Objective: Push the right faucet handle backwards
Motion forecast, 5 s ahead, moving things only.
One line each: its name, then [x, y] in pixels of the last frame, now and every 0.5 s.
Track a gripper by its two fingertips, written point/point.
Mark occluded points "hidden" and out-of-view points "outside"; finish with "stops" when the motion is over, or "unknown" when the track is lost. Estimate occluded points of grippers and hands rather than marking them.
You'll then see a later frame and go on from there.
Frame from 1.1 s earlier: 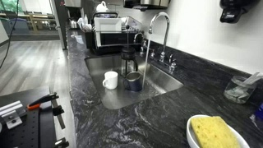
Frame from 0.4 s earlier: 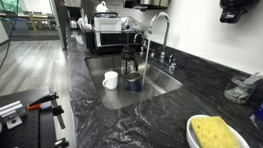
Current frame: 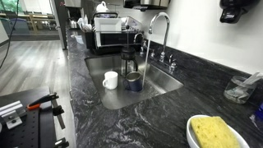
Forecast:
gripper: outside outside outside [181, 18]/[153, 17] [186, 33]/[162, 30] [185, 45]/[164, 41] [185, 44]/[164, 41] [178, 45]/[159, 42] [183, 53]/[164, 49] [181, 60]/[164, 57] [178, 61]/[167, 59]

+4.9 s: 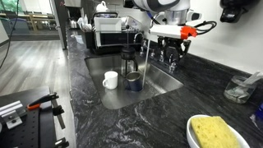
gripper: [179, 61]/[165, 58] [176, 61]/[171, 60] [174, 60]/[172, 60] [175, 60]/[173, 60] [178, 61]/[176, 61] [180, 61]/[179, 61] [184, 63]/[179, 64] [190, 65]/[174, 67] [188, 70]/[167, 68] [168, 63]/[148, 57] [167, 58]/[147, 52]

